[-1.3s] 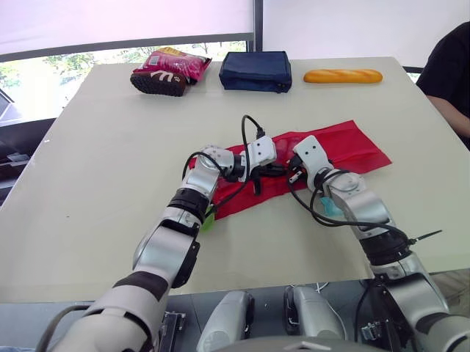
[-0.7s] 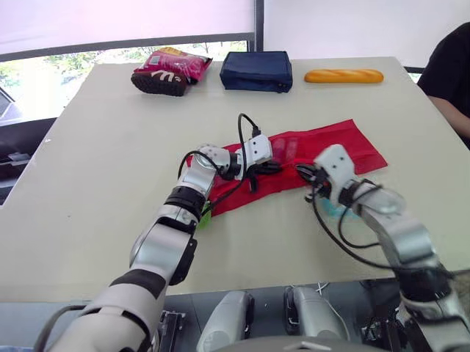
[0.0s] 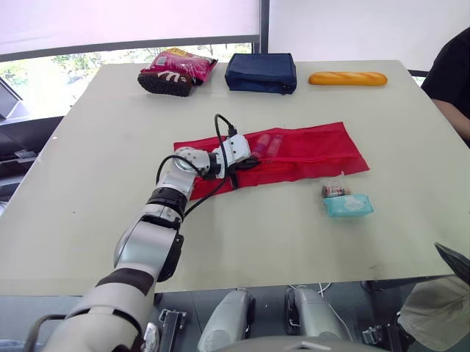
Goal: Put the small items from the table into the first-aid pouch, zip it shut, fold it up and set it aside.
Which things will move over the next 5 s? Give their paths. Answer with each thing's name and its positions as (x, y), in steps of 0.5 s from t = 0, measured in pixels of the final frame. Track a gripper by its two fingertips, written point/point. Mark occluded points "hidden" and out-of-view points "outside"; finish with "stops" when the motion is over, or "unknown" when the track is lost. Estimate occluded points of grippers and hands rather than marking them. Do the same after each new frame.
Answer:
red first-aid pouch: (269, 159) (270, 158) (271, 157) (272, 155) (273, 155) (276, 155) (279, 155) (283, 159) (286, 165) (288, 169) (281, 166)
small brown bottle in clear wrap: (334, 191) (334, 191) (334, 191) (334, 191) (333, 190) (322, 183) (310, 176) (302, 170) (299, 166) (297, 163) (294, 163)
left gripper: (260, 161)/(260, 163) (263, 160)/(263, 162) (266, 160)/(266, 162) (268, 159)/(268, 161) (269, 160)/(269, 162) (273, 158)/(273, 161) (277, 156)/(277, 159) (281, 162)/(281, 165) (286, 168)/(286, 171) (289, 172)/(289, 175) (283, 167)/(283, 170)
right gripper: (435, 243)/(469, 205) (404, 225)/(429, 191) (372, 208)/(389, 178) (346, 194)/(355, 167) (341, 197)/(344, 170) (327, 191)/(331, 172) (313, 185)/(318, 174) (302, 175)/(305, 169) (296, 168)/(298, 164) (293, 166)/(295, 161) (299, 175)/(303, 172)

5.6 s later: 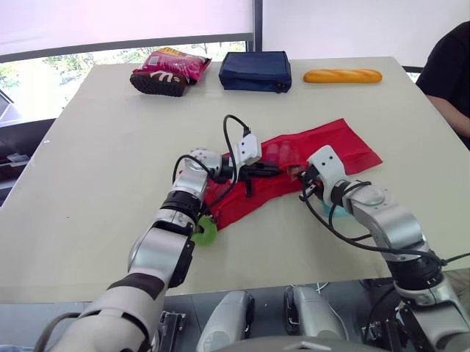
red first-aid pouch: (281, 171) (282, 173) (281, 175) (267, 178) (258, 177) (250, 176) (245, 175) stops
small brown bottle in clear wrap: (295, 169) (291, 166) (286, 166) (277, 172) (267, 172) (257, 172) hidden hidden hidden hidden hidden
light blue tissue pack: (344, 205) (344, 205) (345, 206) (346, 207) (347, 207) (348, 207) (350, 209) stops
green plush ring zipper pull: (203, 230) (204, 232) (199, 233) (172, 229) hidden hidden (137, 206) stops
left gripper: (283, 169)/(283, 172) (284, 171)/(284, 174) (281, 173)/(281, 176) (258, 182)/(258, 185) (259, 173)/(257, 188) (259, 164)/(256, 190) (280, 156)/(278, 190) (300, 162)/(304, 189) (306, 174)/(307, 181) (304, 174)/(304, 176) (304, 172)/(304, 175)
right gripper: (297, 175)/(300, 172) (292, 173)/(295, 170) (297, 172)/(300, 169) (336, 175)/(340, 173) (358, 198)/(370, 184) (379, 222)/(400, 195) (389, 231)/(416, 198) (385, 228)/(415, 196) (387, 229)/(418, 198) (413, 250)/(445, 217) (407, 249)/(432, 216)

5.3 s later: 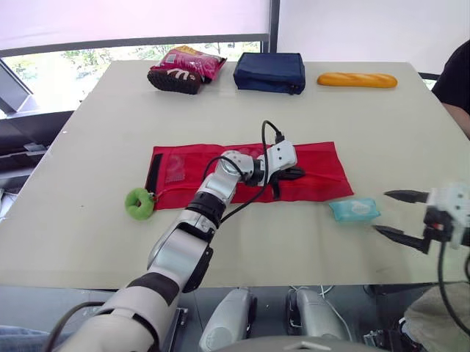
red first-aid pouch: (248, 174) (245, 173) (245, 173) (249, 173) (253, 174) (261, 178) (265, 181) (265, 182) (269, 183) (286, 186) (341, 193)
small brown bottle in clear wrap: hidden hidden hidden hidden hidden hidden hidden hidden hidden (300, 183) (357, 189)
light blue tissue pack: (354, 210) (352, 209) (349, 209) (335, 203) (330, 187) (324, 169) (328, 166) (328, 169) (332, 169) (348, 173) (409, 180)
green plush ring zipper pull: (140, 203) (137, 205) (137, 207) (143, 207) (148, 207) (152, 208) (156, 212) (156, 213) (160, 214) (178, 218) (238, 226)
left gripper: (305, 172)/(305, 175) (303, 170)/(303, 173) (303, 171)/(303, 174) (311, 172)/(311, 175) (318, 174)/(318, 176) (326, 181)/(326, 184) (327, 180)/(327, 183) (326, 182)/(326, 185) (320, 181)/(321, 188) (287, 167)/(291, 195) (232, 178)/(238, 213)
right gripper: (372, 226)/(383, 193) (361, 224)/(358, 194) (356, 219)/(361, 206) (341, 216)/(348, 207) (334, 201)/(341, 194) (324, 188)/(329, 182) (327, 190)/(333, 183) (337, 205)/(350, 193) (363, 200)/(368, 198) (378, 206)/(381, 203) (437, 212)/(440, 209)

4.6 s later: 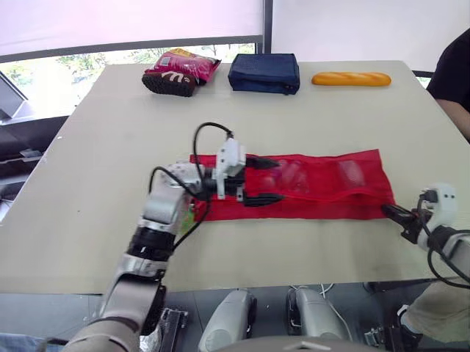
red first-aid pouch: (289, 186) (347, 194) (352, 194) (353, 194) (354, 194) (354, 194) (356, 195) (358, 196) stops
small brown bottle in clear wrap: (300, 183) (363, 190) (367, 189) (368, 189) (368, 189) (369, 190) (371, 191) stops
light blue tissue pack: (352, 174) (415, 180) (419, 179) (420, 179) (421, 180) (421, 180) (423, 182) (424, 183) (424, 183) stops
green plush ring zipper pull: (181, 219) (245, 227) (251, 229) (251, 229) (251, 229) (252, 229) (253, 229) (255, 229) (255, 227) (255, 224) (258, 221)
left gripper: (281, 164)/(285, 197) (225, 180)/(232, 215) (215, 189)/(220, 227) (207, 197)/(210, 236) (199, 201)/(204, 237) (195, 200)/(201, 234) (213, 188)/(224, 215) (244, 182)/(261, 201) (254, 181)/(273, 195) (256, 178)/(272, 190) (267, 185)/(272, 188)
right gripper: (381, 208)/(384, 205) (442, 213)/(445, 210) (439, 212)/(446, 208) (436, 213)/(458, 203) (428, 232)/(455, 208) (425, 244)/(448, 213) (417, 243)/(440, 210) (401, 241)/(424, 205) (390, 240)/(412, 203) (384, 239)/(407, 200) (375, 240)/(397, 200)

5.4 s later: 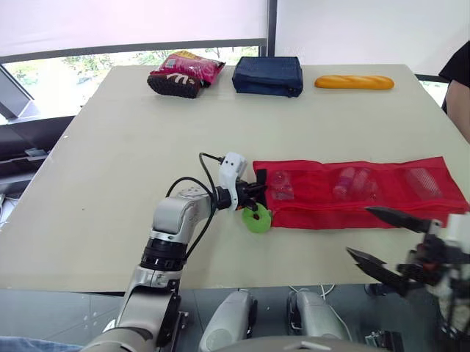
red first-aid pouch: (358, 194) (360, 192) (358, 192) (357, 191) (348, 191) (344, 191) (343, 191) (343, 191) (343, 191) (329, 190) (306, 189)
small brown bottle in clear wrap: (370, 192) (370, 191) (369, 190) (366, 189) (361, 186) hidden (354, 186) hidden hidden (341, 189) (317, 187)
light blue tissue pack: (424, 184) (424, 184) (423, 183) (421, 183) (412, 180) (408, 180) (407, 180) (407, 180) (406, 180) (394, 180) (372, 178)
green plush ring zipper pull: (257, 217) (256, 214) (254, 217) (259, 209) (282, 186) (276, 187) (275, 188) (288, 186) (348, 197) (439, 201) (448, 197)
left gripper: (264, 185)/(268, 187) (264, 179)/(267, 180) (265, 179)/(268, 180) (263, 179)/(266, 180) (254, 181)/(257, 183) (249, 182)/(252, 183) (248, 182)/(250, 183) (248, 182)/(251, 183) (248, 185)/(250, 187) (234, 185)/(237, 186) (210, 183)/(213, 185)
right gripper: (346, 248)/(364, 208) (259, 230)/(270, 194) (253, 236)/(259, 213) (265, 219)/(268, 213) (327, 197)/(330, 194) (304, 192)/(313, 181) (280, 191)/(291, 182) (294, 188)/(297, 186) (354, 202)/(358, 199) (440, 209)/(443, 204) (452, 200)/(455, 196)

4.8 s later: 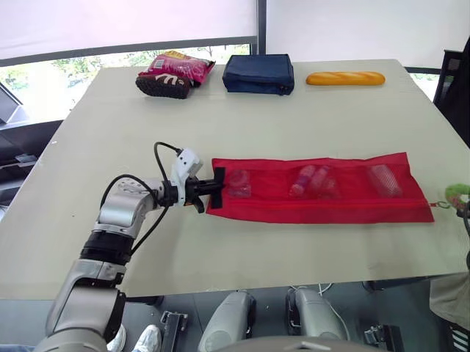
red first-aid pouch: (318, 190) (288, 187) (266, 187) (270, 187) (269, 187) (269, 187) (283, 183) (290, 179) (265, 185) stops
small brown bottle in clear wrap: (328, 188) (300, 186) (277, 186) (282, 186) (281, 186) (280, 186) (294, 183) (315, 180) hidden hidden hidden
light blue tissue pack: (385, 180) (354, 175) (333, 176) (338, 177) (337, 177) (336, 176) (344, 168) (358, 156) hidden hidden hidden
green plush ring zipper pull: (461, 198) (429, 195) (396, 205) (401, 206) (396, 202) (389, 201) (403, 186) (379, 163) (286, 175) (261, 190) (261, 190)
left gripper: (221, 184)/(224, 186) (195, 182)/(198, 184) (167, 169)/(176, 185) (193, 143)/(201, 176) (245, 154)/(242, 199) (250, 155)/(245, 202) (249, 153)/(244, 199) (239, 145)/(238, 190) (233, 141)/(233, 185) stops
right gripper: (457, 207)/(461, 201) (444, 191)/(446, 188) (392, 205)/(424, 202) (356, 211)/(381, 207) (351, 205)/(376, 204) (358, 201)/(370, 199) (375, 184)/(379, 182) (350, 169)/(354, 166) (286, 195)/(293, 181) (299, 205)/(315, 184) (323, 186)/(342, 176)

